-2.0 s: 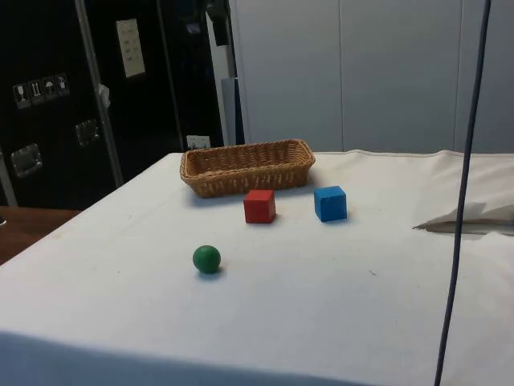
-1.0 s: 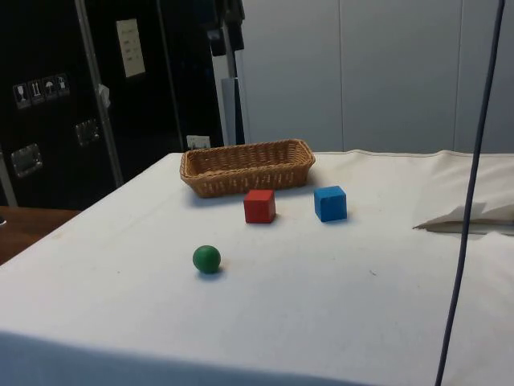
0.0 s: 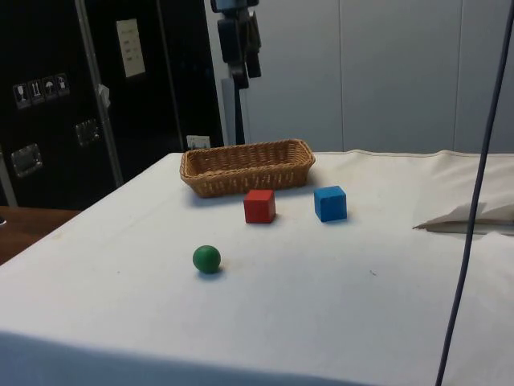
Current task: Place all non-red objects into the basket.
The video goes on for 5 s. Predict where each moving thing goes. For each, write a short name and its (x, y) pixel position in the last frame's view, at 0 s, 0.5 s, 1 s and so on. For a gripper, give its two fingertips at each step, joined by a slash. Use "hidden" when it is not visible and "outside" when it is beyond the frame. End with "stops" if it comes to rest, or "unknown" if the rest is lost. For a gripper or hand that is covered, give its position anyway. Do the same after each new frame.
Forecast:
black two-finger gripper: (241, 87)/(255, 76) (250, 105)/(263, 93) (252, 122)/(266, 110) (251, 136)/(265, 124) (248, 153)/(263, 141) (238, 174)/(254, 160) (220, 196)/(238, 181) (206, 224)/(225, 204) (198, 245)/(219, 223) (197, 260)/(218, 236) (198, 270)/(214, 249)

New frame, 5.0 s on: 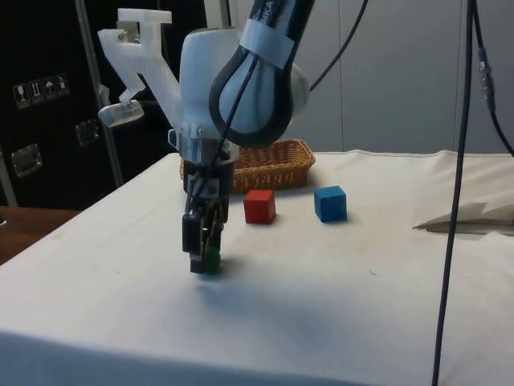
green ball: (206, 259) (207, 257) (199, 230) (189, 206) (188, 183) (191, 172) (194, 163) (200, 155) (210, 150) (220, 157) (224, 164)
black two-finger gripper: (198, 271)/(214, 250) (200, 268)/(211, 253) (192, 241)/(203, 227) (182, 217)/(194, 203) (181, 194)/(193, 180) (185, 182)/(196, 170) (188, 173)/(199, 161) (193, 163)/(205, 152) (205, 157)/(214, 148) (215, 163)/(224, 154) (215, 167)/(226, 154)

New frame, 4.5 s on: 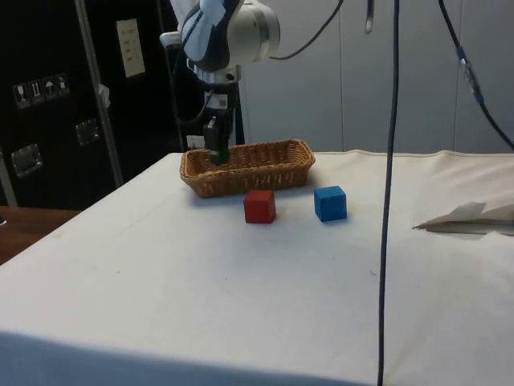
green ball: (220, 156) (223, 163) (227, 171) (227, 171) (228, 173) stops
black two-finger gripper: (215, 162)/(224, 154) (215, 166)/(226, 154) (215, 170)/(228, 155) (220, 159)/(234, 145) (230, 139)/(244, 127) (241, 117)/(254, 107) (253, 111)/(264, 103) (264, 110)/(273, 103) (281, 117)/(286, 110) (302, 131)/(302, 122) (321, 150)/(319, 138)

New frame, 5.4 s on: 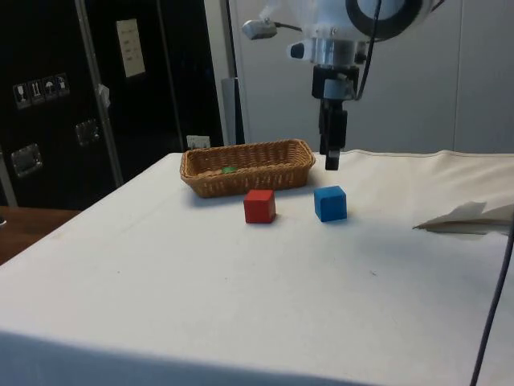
blue cube: (330, 203) (330, 203) (330, 203) (330, 203) (330, 202) (329, 199) (326, 193) (318, 170) (309, 150) (298, 134) (286, 135)
black two-finger gripper: (332, 169)/(326, 154) (331, 189)/(324, 170) (330, 194)/(322, 174) (330, 203)/(320, 182) (330, 210)/(321, 190) (329, 207)/(321, 190) (327, 201)/(320, 186) (318, 179)/(313, 165) (308, 158)/(305, 146) (296, 142)/(295, 132) (283, 142)/(284, 132)

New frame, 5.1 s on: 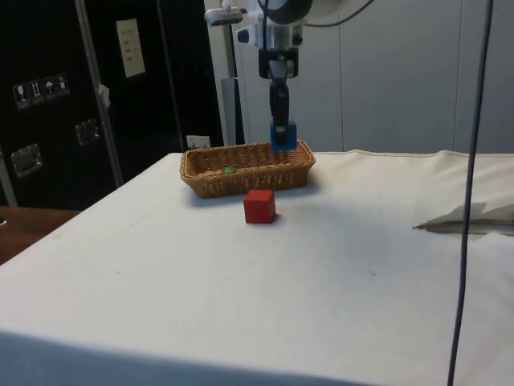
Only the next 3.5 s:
blue cube: (284, 136) (281, 142) (279, 147) (282, 158) (285, 163) stops
black two-finger gripper: (280, 142)/(282, 133) (278, 148)/(280, 139) (276, 154)/(279, 145) (277, 165)/(280, 154) (278, 172)/(280, 157) (275, 160)/(278, 148) (268, 152)/(271, 142) (260, 159)/(265, 147)

